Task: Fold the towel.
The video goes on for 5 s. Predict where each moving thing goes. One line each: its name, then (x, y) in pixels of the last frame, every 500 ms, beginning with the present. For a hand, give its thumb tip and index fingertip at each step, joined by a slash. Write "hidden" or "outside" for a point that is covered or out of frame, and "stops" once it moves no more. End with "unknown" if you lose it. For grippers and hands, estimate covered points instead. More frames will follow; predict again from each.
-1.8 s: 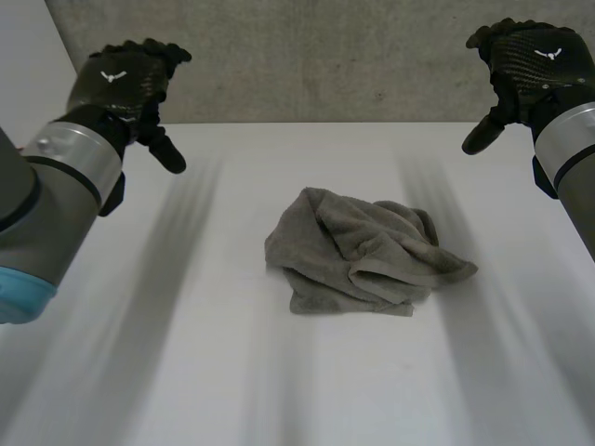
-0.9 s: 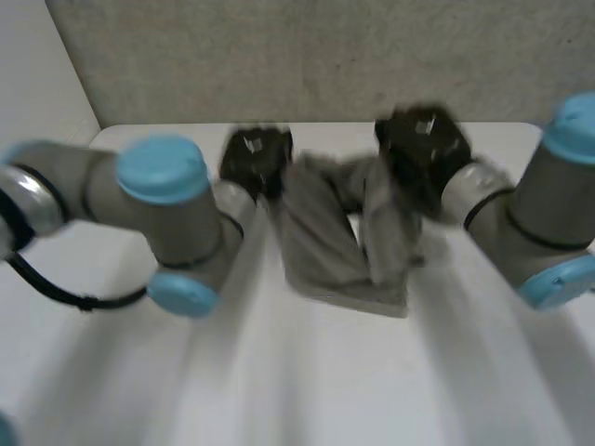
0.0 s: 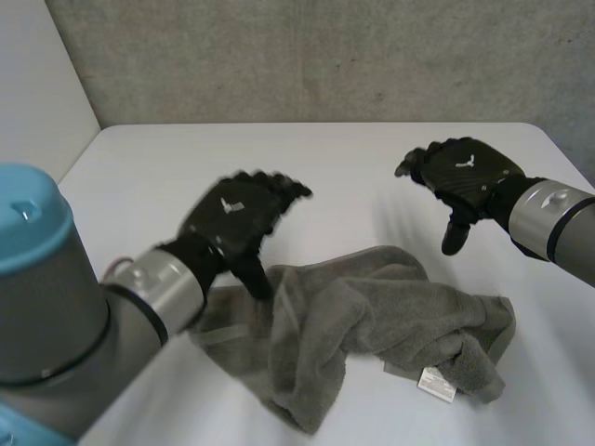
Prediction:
grey towel: (349, 327) (349, 327) (349, 328) (357, 270) (353, 251) (346, 269) (348, 270) (339, 186) (349, 200) (332, 205) (315, 211)
left hand: (264, 295)/(310, 193) (249, 321)/(285, 252) (250, 320)/(281, 276) (208, 188)/(229, 158) (239, 227)/(271, 166) (305, 295)/(341, 226) (312, 275)/(337, 238) (198, 102)/(220, 60) (171, 128)/(185, 106) (156, 161)/(169, 138) (141, 194)/(152, 170)
right hand: (449, 251)/(398, 174) (440, 318)/(400, 250) (438, 302)/(406, 265) (455, 167)/(429, 133) (455, 143)/(431, 108) (449, 215)/(428, 181) (460, 218)/(438, 186) (527, 110)/(504, 72) (452, 130)/(426, 89) (450, 182)/(424, 129) (449, 234)/(423, 169)

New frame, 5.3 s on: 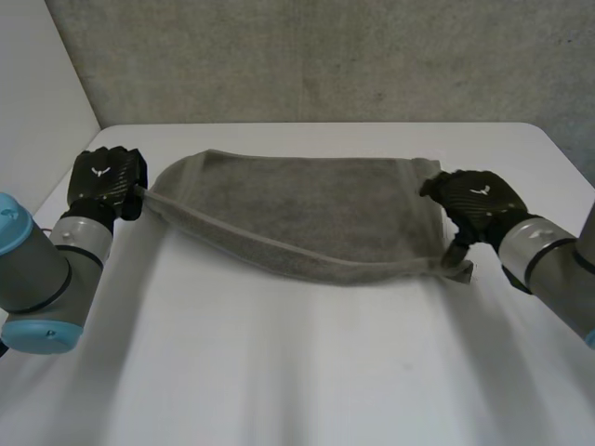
grey towel: (305, 214) (305, 214) (305, 213) (305, 154) (305, 96) (304, 125) (308, 230) (314, 238) (312, 234) (311, 233) (326, 235)
left hand: (132, 214)/(142, 190) (127, 216)/(138, 190) (125, 215)/(137, 190) (101, 136)/(113, 117) (76, 57)/(89, 44) (80, 99)/(95, 81) (98, 235)/(120, 202) (104, 233)/(125, 186) (155, 220)/(164, 154) (156, 219)/(166, 135) (162, 236)/(172, 147)
right hand: (448, 265)/(422, 193) (452, 295)/(435, 253) (460, 274)/(443, 248) (492, 175)/(477, 153) (524, 75)/(511, 57) (520, 101)/(498, 73) (495, 232)/(459, 190) (496, 229)/(463, 189) (458, 207)/(432, 155) (463, 243)/(435, 177) (498, 265)/(477, 221)

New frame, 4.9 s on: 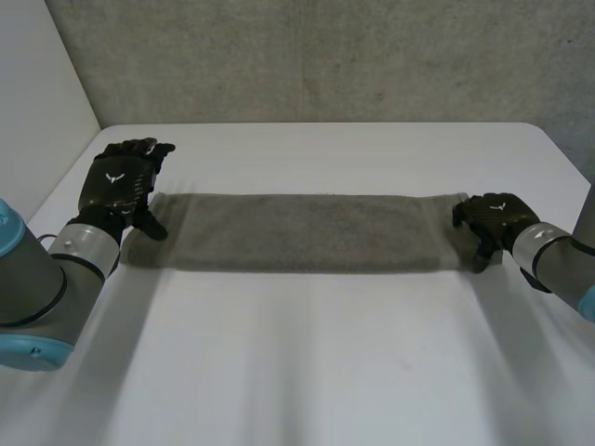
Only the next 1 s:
grey towel: (311, 233) (383, 241) (339, 230)
right hand: (478, 269)/(456, 223) (578, 247)/(562, 212) (299, 218)/(265, 173)

